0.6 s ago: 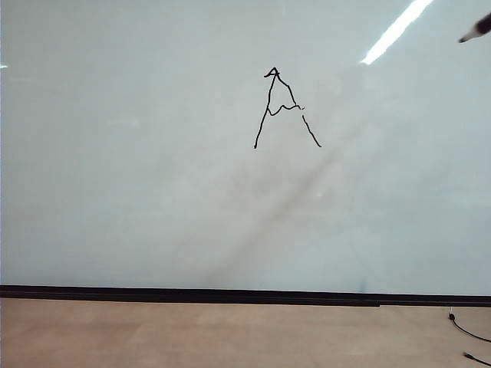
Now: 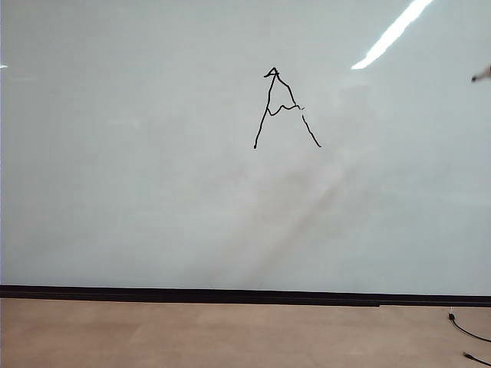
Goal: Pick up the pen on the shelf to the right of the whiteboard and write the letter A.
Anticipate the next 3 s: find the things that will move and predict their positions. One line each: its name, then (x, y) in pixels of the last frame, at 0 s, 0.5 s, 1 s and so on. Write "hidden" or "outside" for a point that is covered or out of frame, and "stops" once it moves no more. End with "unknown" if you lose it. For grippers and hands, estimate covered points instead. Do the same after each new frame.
black marker pen: (483, 75) (476, 114) (482, 139) hidden hidden hidden hidden

